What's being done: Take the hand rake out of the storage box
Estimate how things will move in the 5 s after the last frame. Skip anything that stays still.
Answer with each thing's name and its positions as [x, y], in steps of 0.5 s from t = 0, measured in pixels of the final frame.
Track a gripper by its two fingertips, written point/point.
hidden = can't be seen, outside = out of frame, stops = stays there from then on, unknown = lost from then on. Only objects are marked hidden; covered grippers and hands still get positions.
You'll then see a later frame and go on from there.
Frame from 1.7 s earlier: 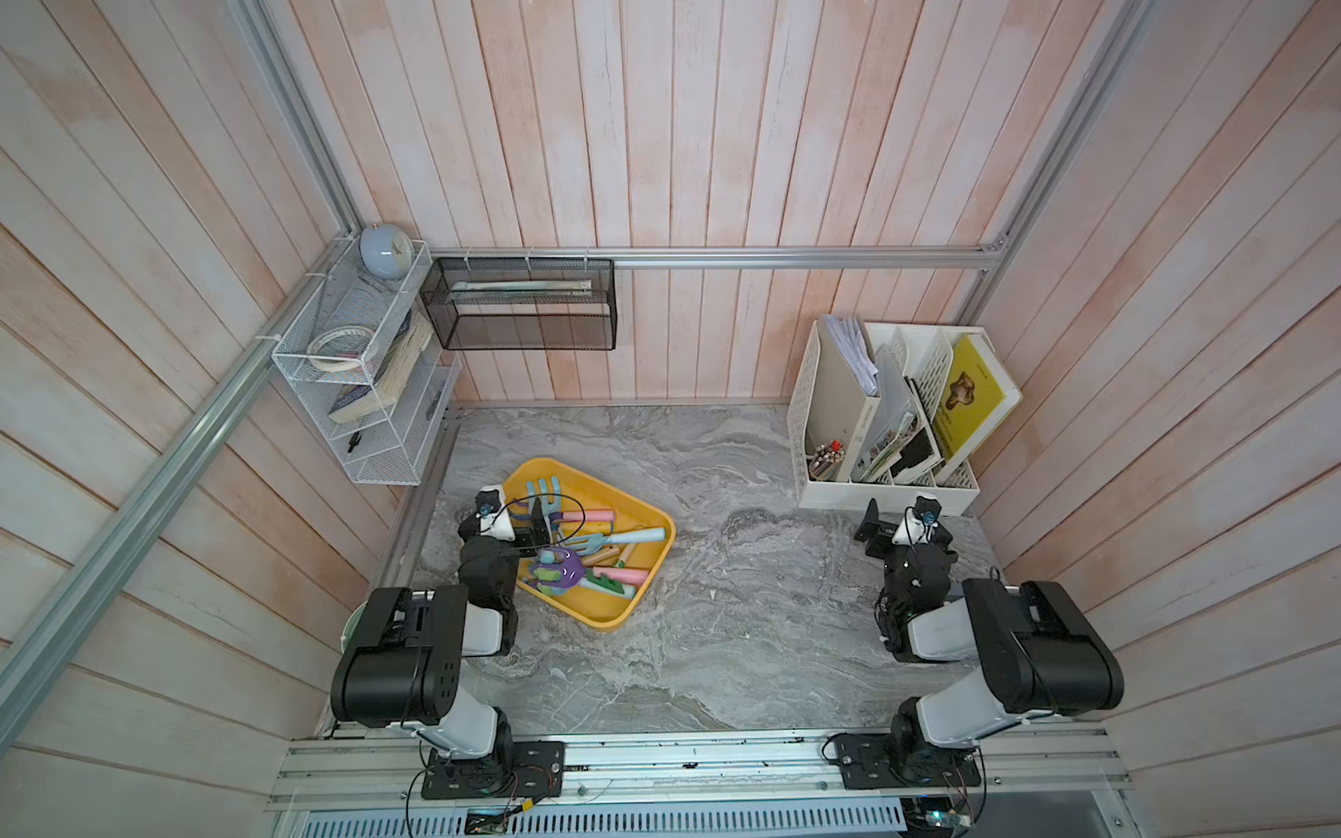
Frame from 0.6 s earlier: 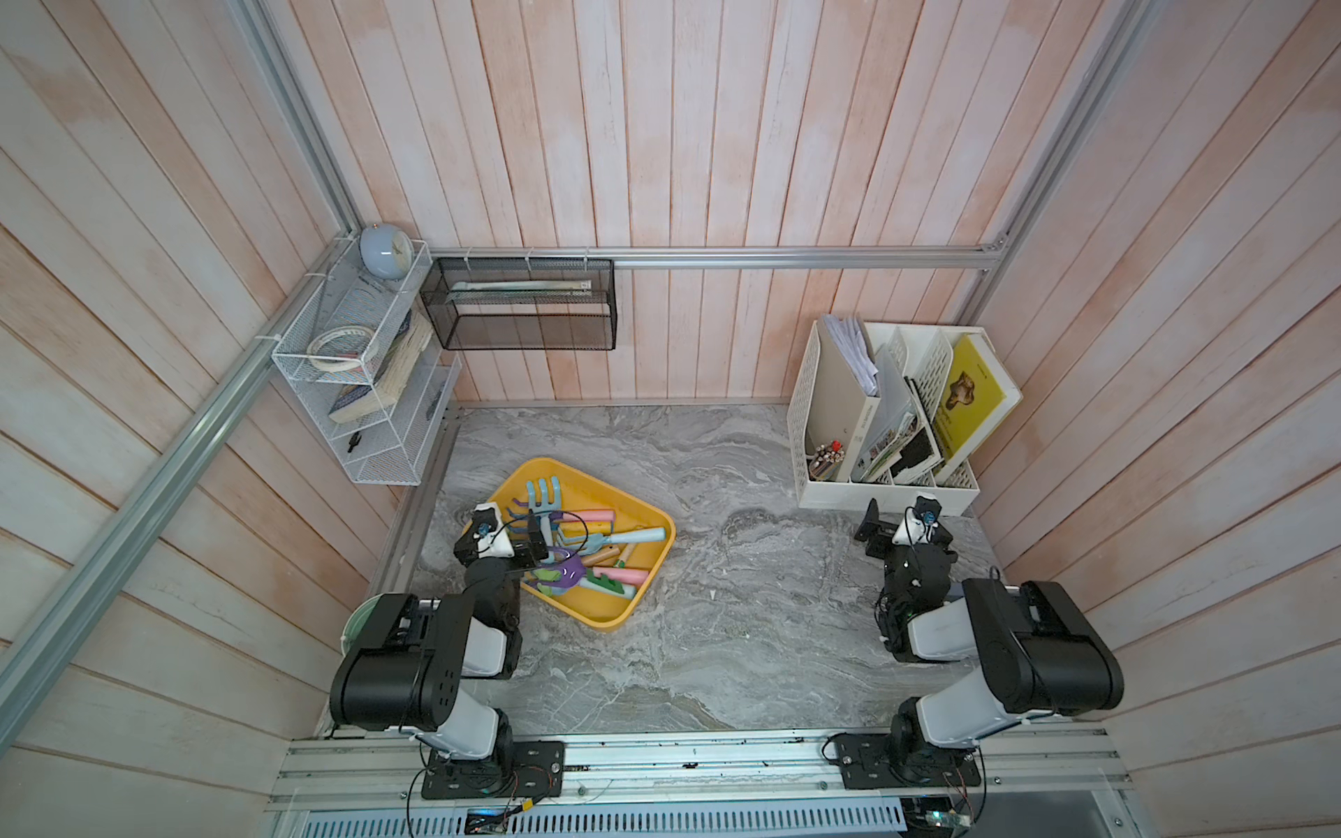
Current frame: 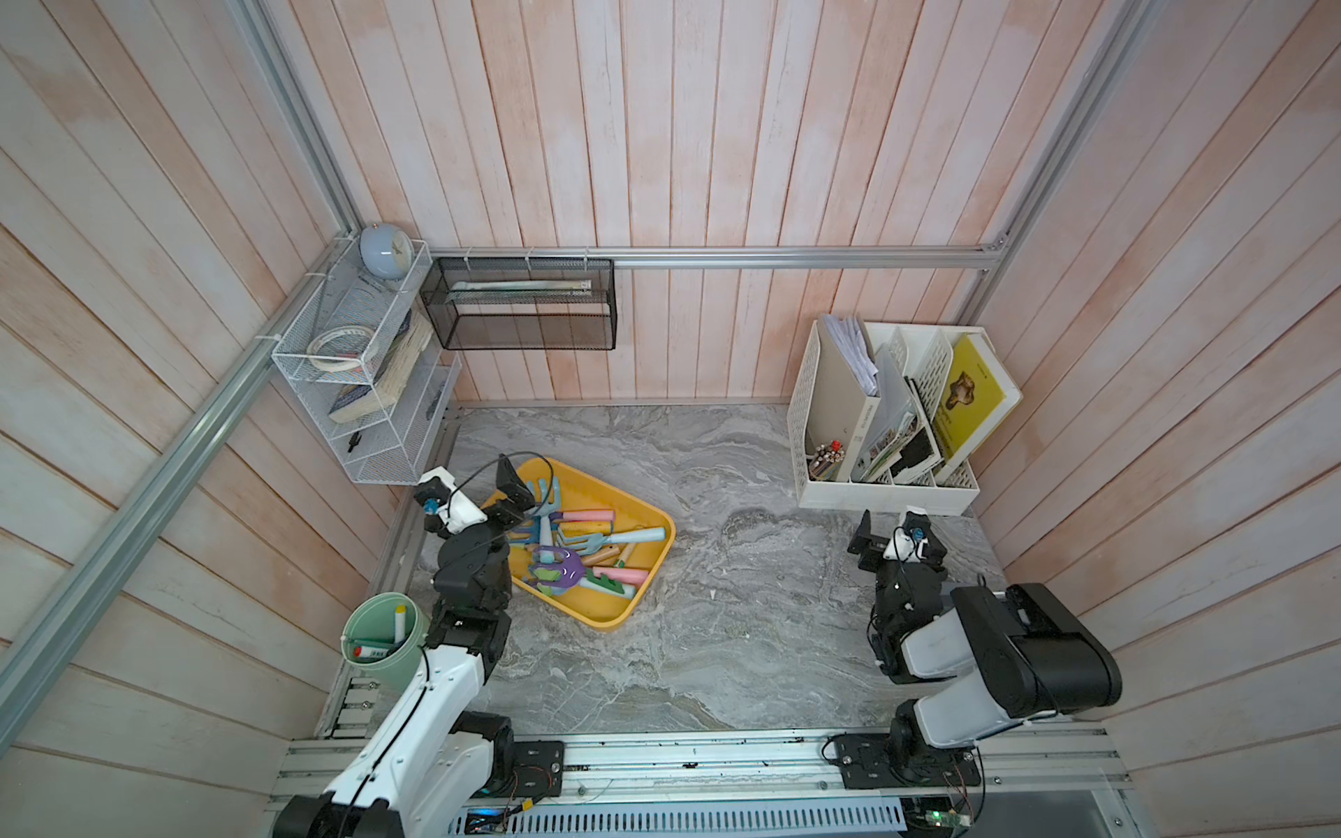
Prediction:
yellow storage box: [578, 541] [578, 541] [578, 541] [578, 541] [581, 539] [634, 514] [686, 489] [709, 476] stops
purple hand rake with pink handle: [589, 570] [589, 570] [589, 570] [589, 570] [592, 570] [631, 543] [671, 514] [690, 498] stops
light blue hand fork: [610, 541] [610, 541] [610, 541] [610, 541] [614, 541] [663, 525] [711, 509] [730, 499] stops
robot's left gripper: [453, 483]/[505, 459] [509, 555]/[547, 521] [517, 565]/[549, 530] [496, 582]/[524, 555] [515, 580]/[524, 572] [560, 538]/[565, 536] [627, 473]/[630, 472] [651, 457]/[661, 454] [641, 446]/[670, 440] [587, 457]/[629, 446] [569, 461]/[611, 449]
robot's right gripper: [866, 512]/[921, 524] [830, 446]/[884, 452] [826, 499]/[865, 511] [817, 506]/[855, 516] [815, 506]/[853, 516] [814, 508]/[851, 518] [811, 511]/[849, 522] [782, 513]/[819, 519] [765, 503]/[796, 507] [768, 507]/[779, 510] [766, 495]/[771, 496]

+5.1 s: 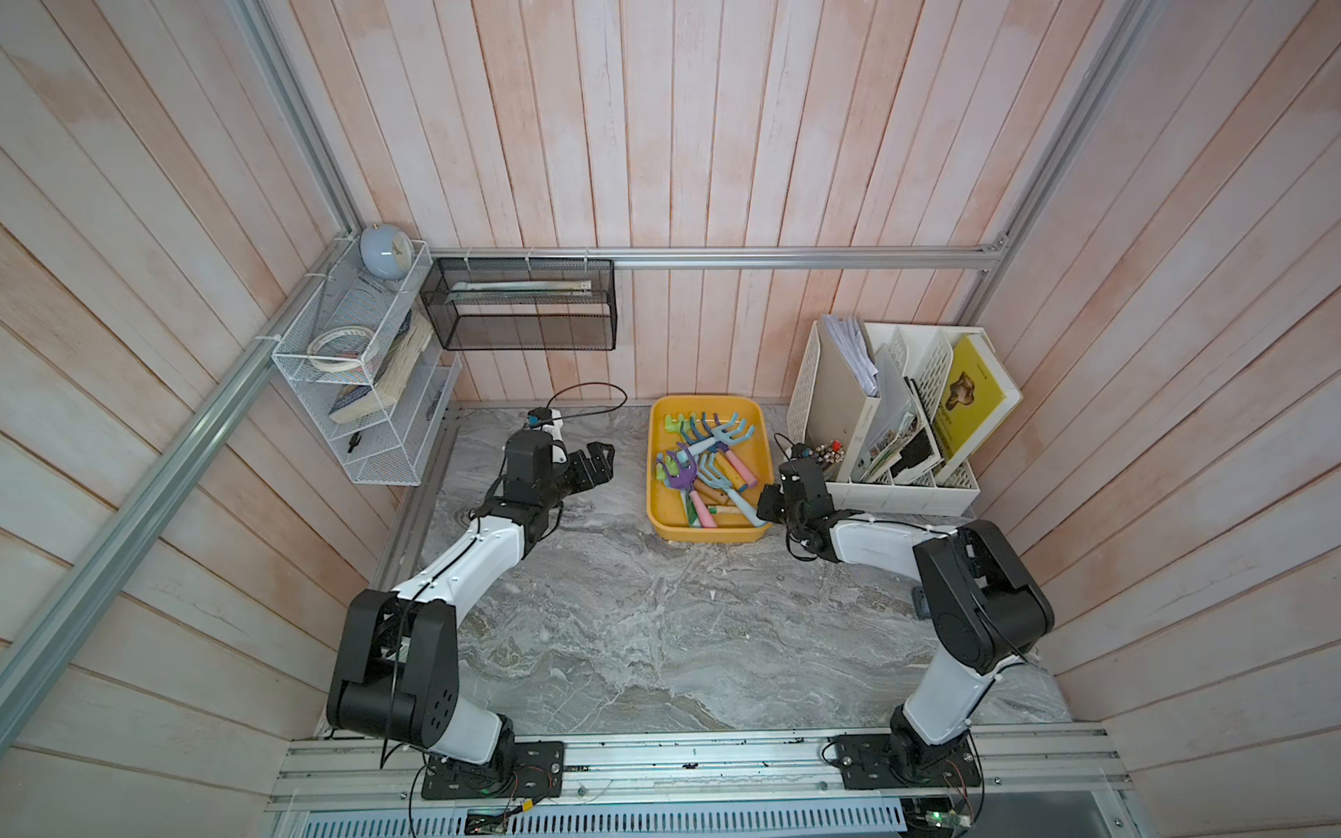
robot's left gripper: [571, 461]/[613, 449] [643, 468]/[680, 464] [679, 477]/[703, 475] [682, 481]/[702, 479] [686, 479]/[700, 477] [683, 472]/[693, 471] [685, 443]/[695, 442] [685, 456]/[698, 455] [684, 461]/[709, 462] [692, 471]/[715, 476] [691, 478]/[712, 483]
robot's right gripper: [766, 493]/[771, 494] [748, 477]/[781, 481] [766, 477]/[812, 481] [771, 483]/[817, 487] [773, 486]/[819, 491] [774, 487]/[820, 492] [771, 492]/[816, 496] [754, 501]/[795, 502] stops

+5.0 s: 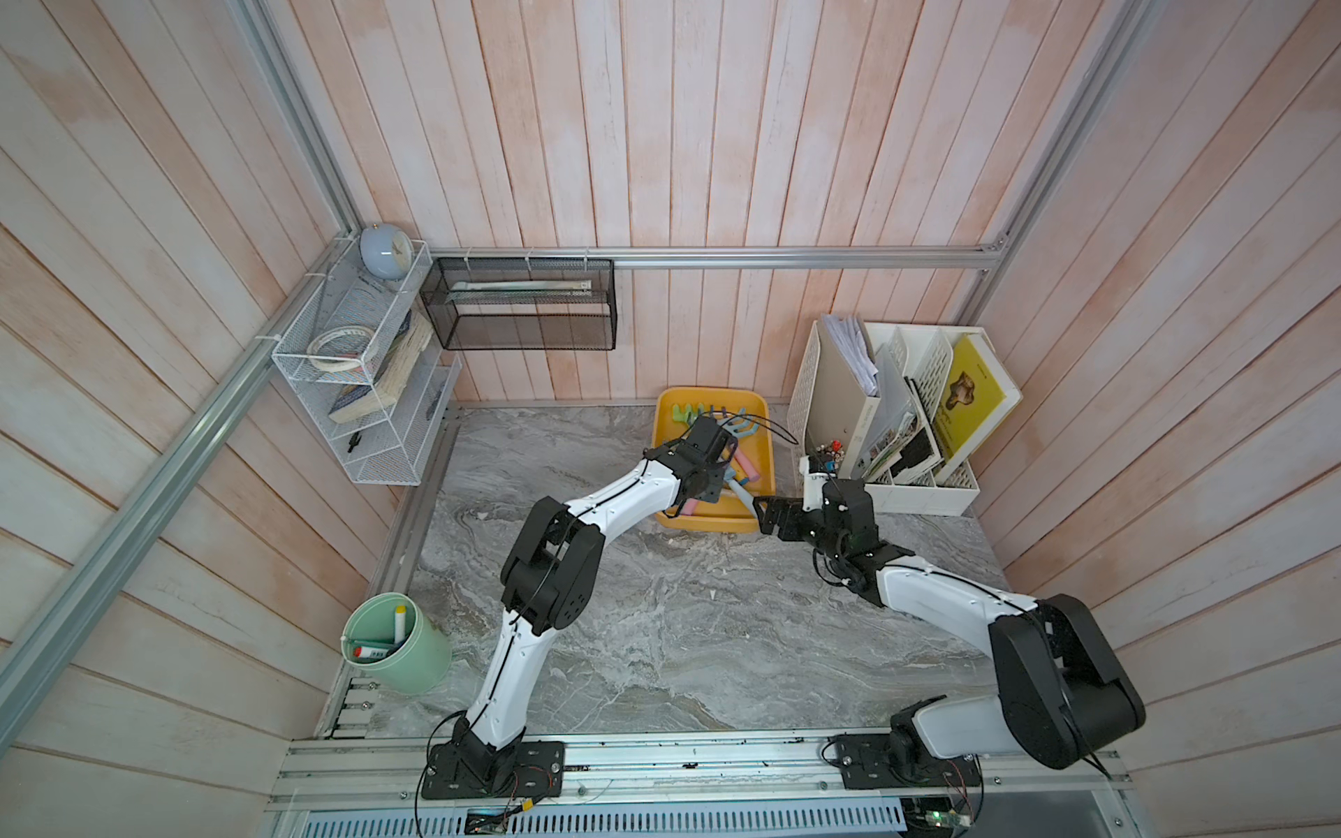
purple hand rake with pink handle: [700, 473] hidden hidden hidden [676, 475] [618, 530] [588, 597] [582, 611] [569, 616] [561, 618] [557, 618]
robot's left gripper: [692, 478]/[712, 483] [690, 486]/[710, 491] [689, 493]/[703, 497] [690, 480]/[703, 483] [676, 481]/[688, 483] [601, 537]/[615, 536] [575, 631]/[588, 627] [567, 641]/[593, 630] [556, 636]/[577, 627] [558, 635]/[570, 630] [553, 657]/[580, 643]

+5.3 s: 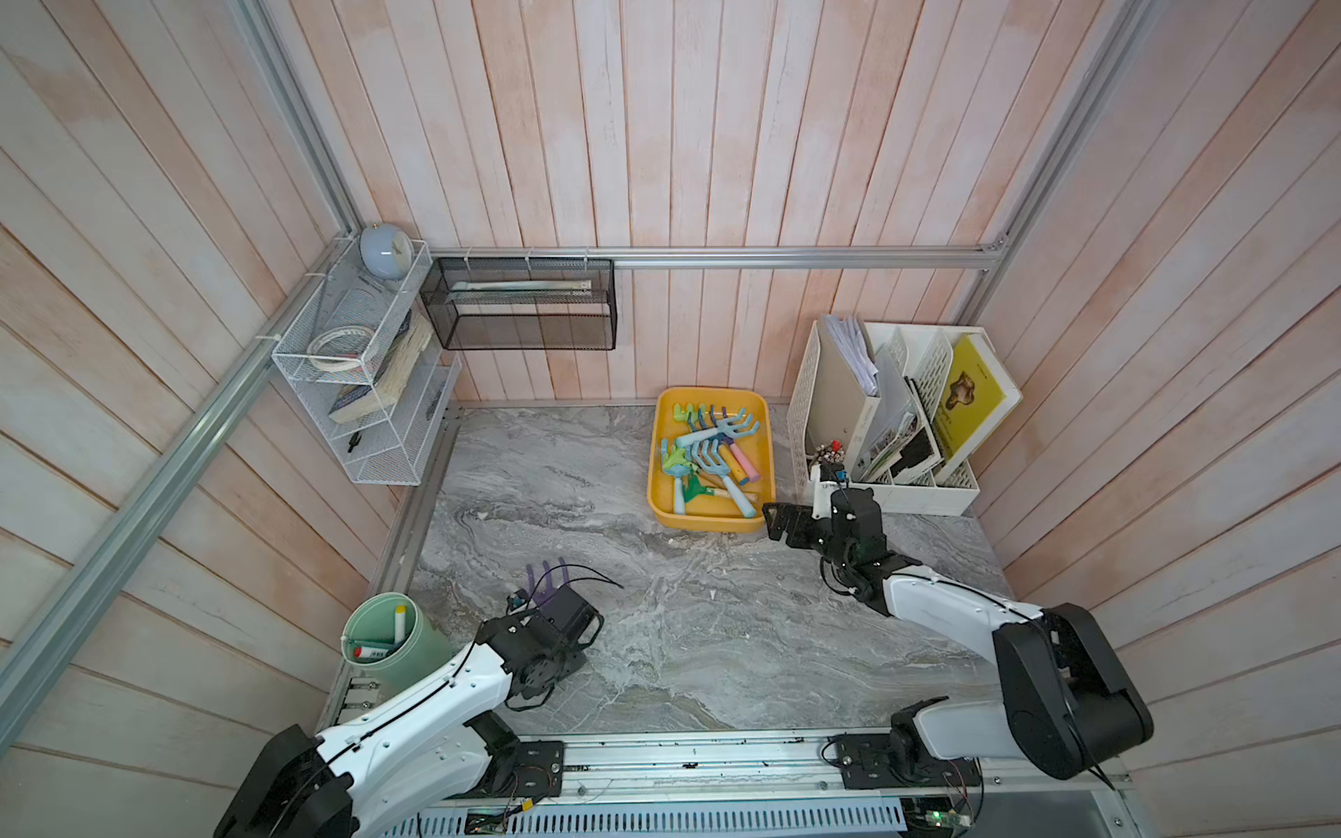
robot's left gripper: [548, 668]/[568, 656] [538, 675]/[552, 666] [564, 665]/[578, 660] [540, 646]/[593, 621] [534, 633]/[586, 611] [541, 647]/[597, 636] [525, 672]/[582, 663] [518, 675]/[575, 665] [511, 671]/[565, 662] [510, 661]/[564, 651] [574, 551]/[628, 538]

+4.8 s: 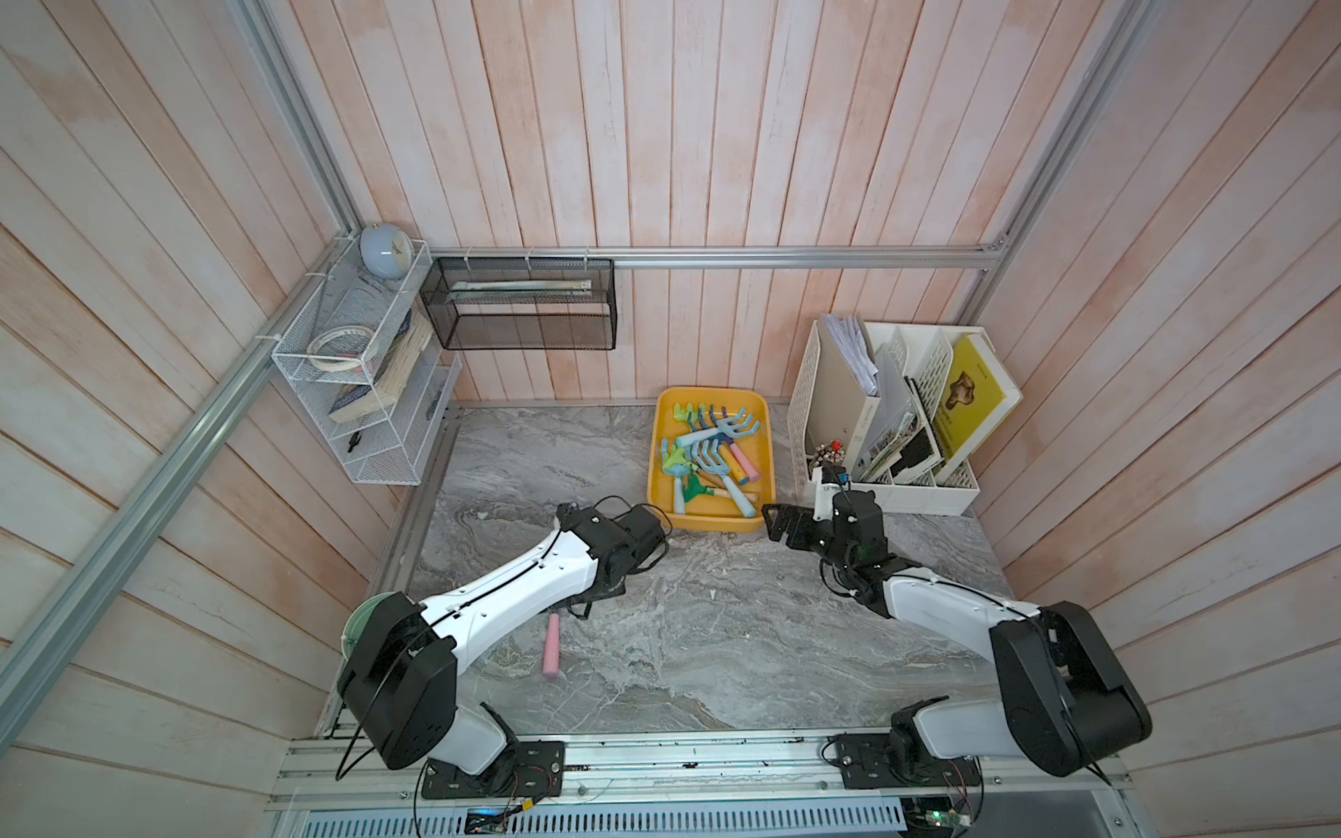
light blue hand fork: [725, 480] [725, 480] [725, 480] [725, 480] [725, 480] [723, 482] [728, 478] [729, 478] [728, 478] [714, 482] [694, 489]
robot's left gripper: [537, 592]/[593, 581] [652, 485]/[700, 472] [724, 484]/[755, 479] [728, 485]/[748, 483] [731, 489]/[742, 489] [702, 462]/[723, 461] [727, 478]/[751, 477] [722, 484]/[746, 484] [725, 483]/[746, 483] [720, 492]/[730, 492] [695, 467]/[704, 466]
robot's right gripper: [764, 508]/[803, 514] [781, 506]/[823, 516] [786, 515]/[830, 526] stops

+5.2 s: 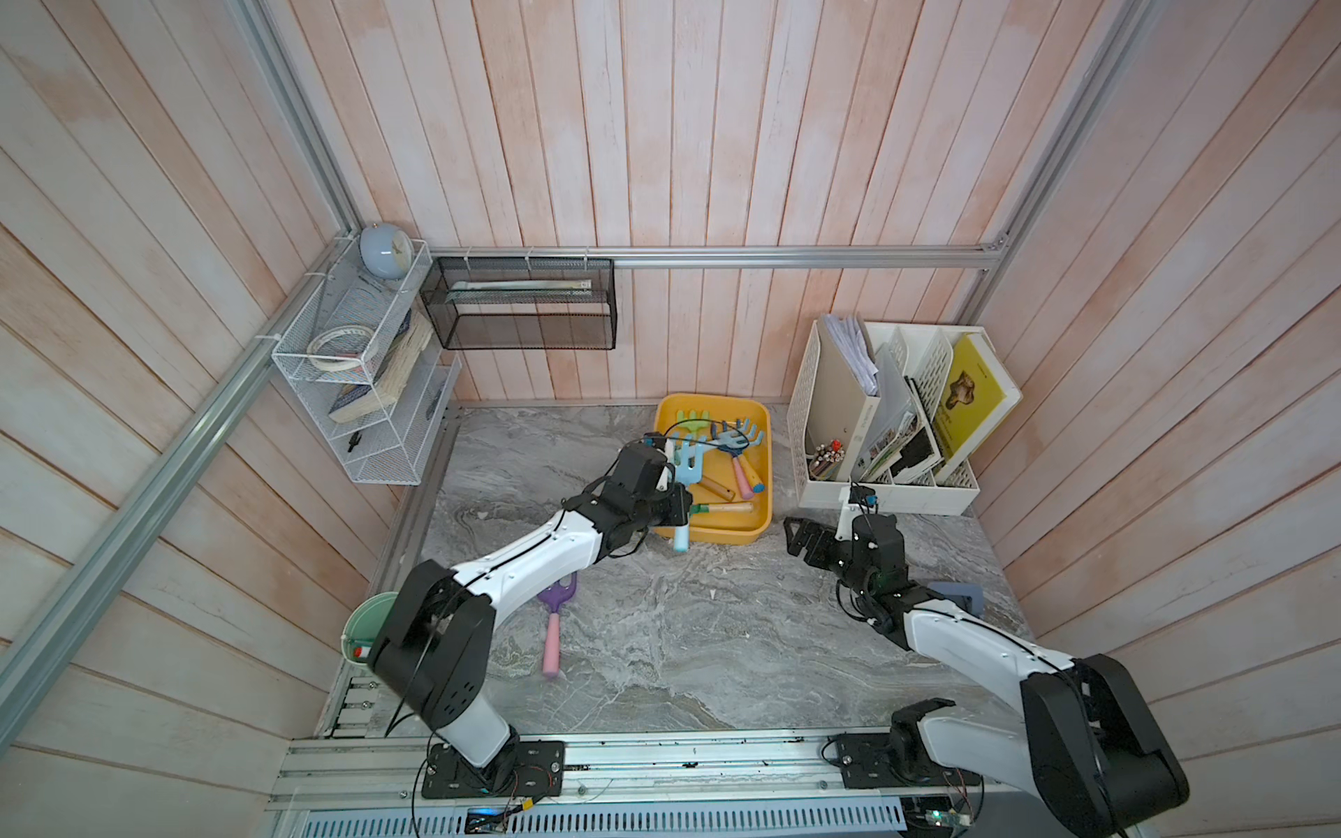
light blue hand fork: [685, 492] [637, 582] [622, 622] [624, 622] [622, 623] [614, 623] [606, 620] stops
robot's left gripper: [681, 500]/[691, 499] [623, 626]/[632, 624] [608, 623]/[633, 618] [600, 627]/[653, 625] [598, 641]/[630, 640] [600, 634]/[618, 633] [594, 627]/[615, 626] [580, 618]/[633, 617] [595, 627]/[621, 628] [597, 623]/[610, 622] [592, 620]/[604, 619]
robot's right gripper: [786, 521]/[826, 533] [744, 521]/[782, 525] [747, 523]/[787, 528] [761, 536]/[802, 542] [765, 539]/[807, 545] [767, 544]/[809, 551] [770, 544]/[813, 552] stops

